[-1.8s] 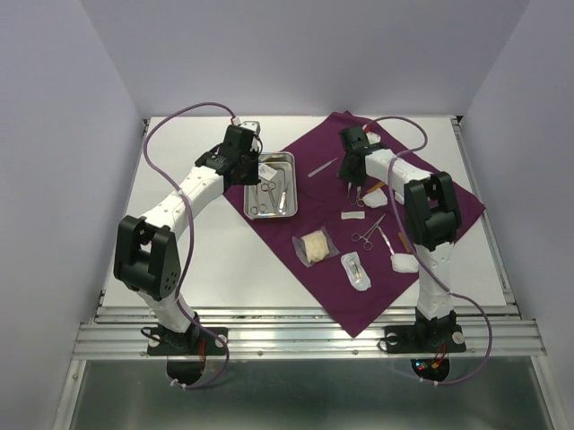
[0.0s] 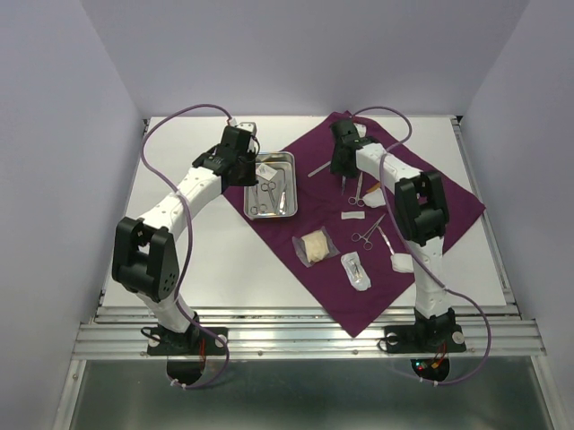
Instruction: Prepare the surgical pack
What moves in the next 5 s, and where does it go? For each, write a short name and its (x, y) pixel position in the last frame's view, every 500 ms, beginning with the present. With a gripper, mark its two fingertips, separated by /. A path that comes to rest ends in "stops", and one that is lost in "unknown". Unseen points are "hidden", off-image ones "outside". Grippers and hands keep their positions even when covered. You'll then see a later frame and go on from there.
slim steel hemostat: (344, 176) (344, 176) (344, 176) (351, 176) (352, 176) (352, 177) (352, 177) (352, 177) (350, 182) (338, 183) (312, 176)
right gripper: (343, 176)/(347, 177) (342, 176)/(347, 177) (342, 176)/(346, 177) (348, 174)/(353, 175) (350, 171)/(356, 172) (351, 175)/(357, 175) (352, 177)/(356, 177) (351, 177)/(356, 177) (349, 182)/(353, 182) (337, 185)/(342, 185) (311, 179)/(315, 179)

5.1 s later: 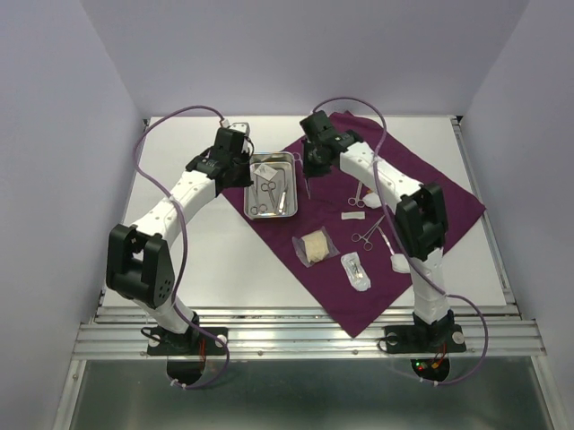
slim steel hemostat: (306, 175) (270, 186) (267, 195) stops
small steel scissors: (358, 191) hidden (358, 191) (358, 191) (358, 191) (358, 191) (350, 187) (340, 182) (330, 177) (323, 178) (316, 181)
left gripper: (246, 185)/(253, 184) (216, 176)/(226, 171) (216, 179)/(226, 174) stops
right gripper: (305, 177)/(309, 177) (270, 191)/(275, 191) (267, 190)/(285, 191) (310, 183)/(334, 187) (342, 180)/(364, 185) (353, 188)/(363, 191) (347, 187)/(353, 188) (338, 182)/(343, 183) (328, 177)/(333, 178) stops

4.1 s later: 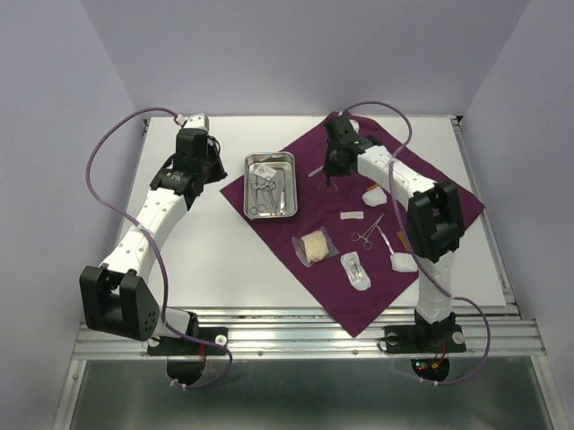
small steel scissors: (328, 176) (321, 179) (315, 181) (308, 183) (301, 186) (294, 188) (287, 190) (280, 193) (273, 195) (267, 197) (260, 200)

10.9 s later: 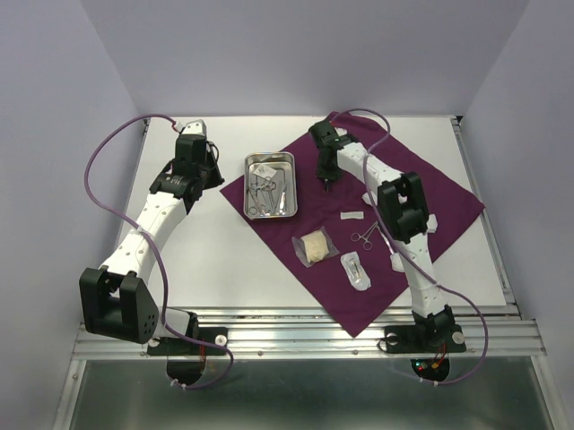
steel scalpel handle: (327, 176) (327, 176) (327, 176) (326, 176) (326, 176) (326, 176) (326, 173) (314, 168) (290, 180) (284, 190) (283, 193)
right gripper: (323, 181)/(331, 182) (324, 180)/(331, 181) (322, 177)/(332, 178) (321, 177)/(333, 179) (323, 181)/(331, 182) (324, 183)/(329, 183) (324, 179)/(328, 179) (312, 175)/(316, 175) (287, 183)/(292, 183) (282, 188)/(291, 189) (293, 180)/(307, 183)

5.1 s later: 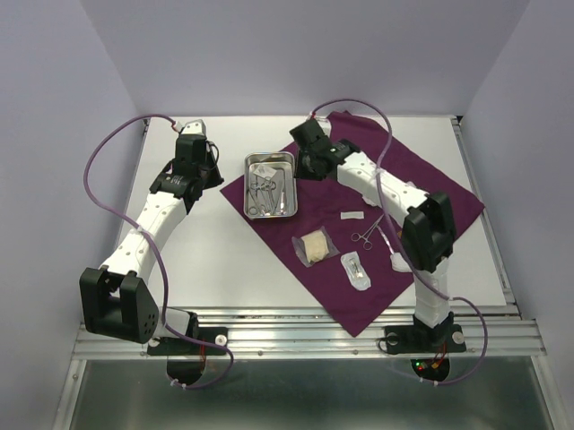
steel ring-handled forceps: (369, 233) (369, 233) (369, 233) (369, 232) (368, 228) (348, 214) (303, 196) (280, 192) (276, 196) (273, 197) (271, 198)
right gripper: (297, 177)/(311, 180) (353, 216)/(367, 220) (366, 226)/(376, 230) (368, 229)/(373, 232) (366, 225)/(371, 227) (346, 212)/(351, 213) (300, 194)/(305, 195) (277, 190)/(284, 191) (281, 196)/(293, 197) (317, 210)/(335, 213) (347, 242)/(369, 247)

